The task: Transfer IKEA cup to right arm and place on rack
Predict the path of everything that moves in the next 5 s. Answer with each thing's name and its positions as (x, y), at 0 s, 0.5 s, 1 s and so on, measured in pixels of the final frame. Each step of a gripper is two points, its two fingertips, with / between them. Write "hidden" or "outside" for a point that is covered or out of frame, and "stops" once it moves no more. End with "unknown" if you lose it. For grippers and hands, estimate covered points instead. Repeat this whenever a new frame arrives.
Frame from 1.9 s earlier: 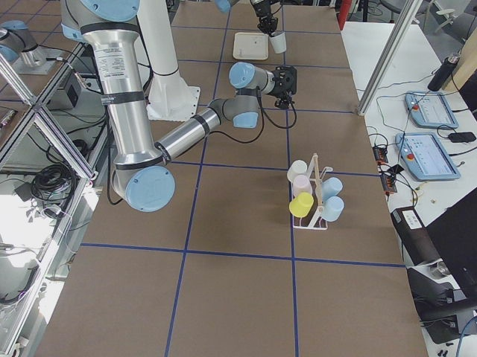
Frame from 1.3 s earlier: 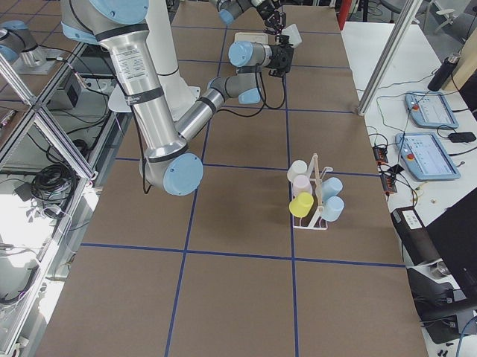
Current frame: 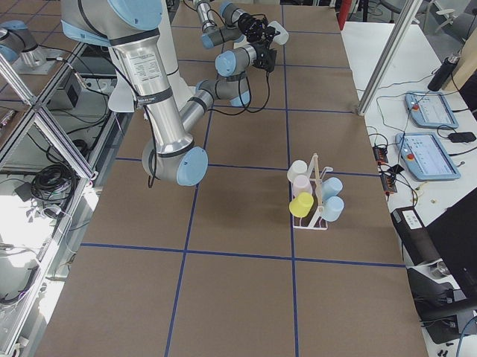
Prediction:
pale grey cup: (278, 33) (274, 39) (272, 42) (272, 43) (271, 43) (271, 43) (274, 43) (281, 42) (305, 57) (331, 81) (337, 108)
robot's left gripper: (270, 38)/(270, 38) (264, 44)/(264, 43) (262, 45)/(262, 45) (261, 46)/(261, 45) (260, 46)/(260, 46) (259, 47)/(260, 46) (254, 51)/(263, 40) (251, 52)/(264, 35) (247, 40)/(259, 22) (248, 35)/(257, 18) (254, 41)/(261, 30)
robot's right gripper: (279, 33)/(275, 54) (279, 34)/(275, 54) (277, 34)/(274, 55) (276, 34)/(272, 55) (276, 33)/(272, 53) (276, 33)/(272, 53) (276, 36)/(274, 50) (283, 34)/(281, 49) (308, 41)/(305, 57) (341, 77)/(338, 93) (363, 103)/(362, 119)

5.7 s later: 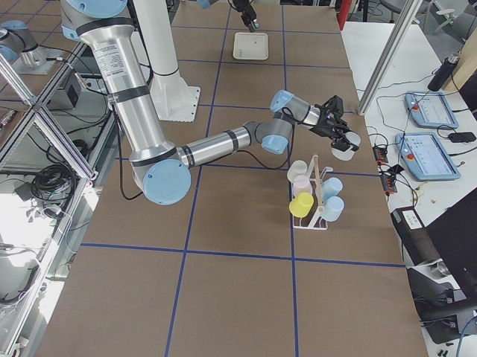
pale grey cup: (346, 146) (341, 152) (336, 159) (332, 163) (329, 165) (327, 169) (325, 173) (324, 173) (324, 173) hidden hidden
robot's left gripper: (253, 31)/(257, 27) (253, 25)/(254, 25) (253, 19)/(252, 21) (253, 18)/(252, 20) (252, 13)/(249, 16) (254, 10)/(251, 14) (257, 6)/(254, 10) outside/(257, 4) outside outside outside
robot's right gripper: (356, 137)/(358, 149) (346, 147)/(348, 158) (343, 153)/(344, 164) (340, 156)/(341, 167) (336, 158)/(337, 169) (331, 157)/(334, 171) (339, 154)/(344, 170) (351, 155)/(359, 174) (337, 168)/(348, 190) (319, 182)/(332, 205) (304, 190)/(317, 212)

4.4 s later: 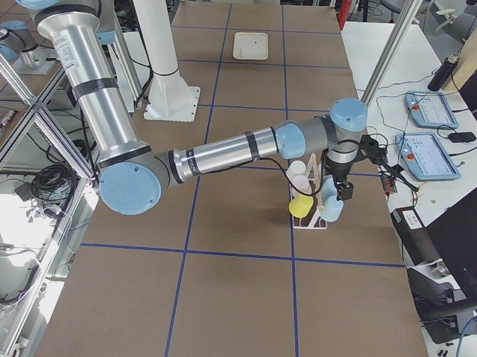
robot's left gripper: outside outside outside outside outside outside outside outside/(255, 1) outside/(260, 0) outside outside
robot's right gripper: (322, 180)/(335, 203) (305, 189)/(319, 211) (298, 190)/(308, 213) (280, 207)/(285, 233) (264, 223)/(267, 249) (265, 222)/(266, 248) (268, 222)/(269, 249) stops

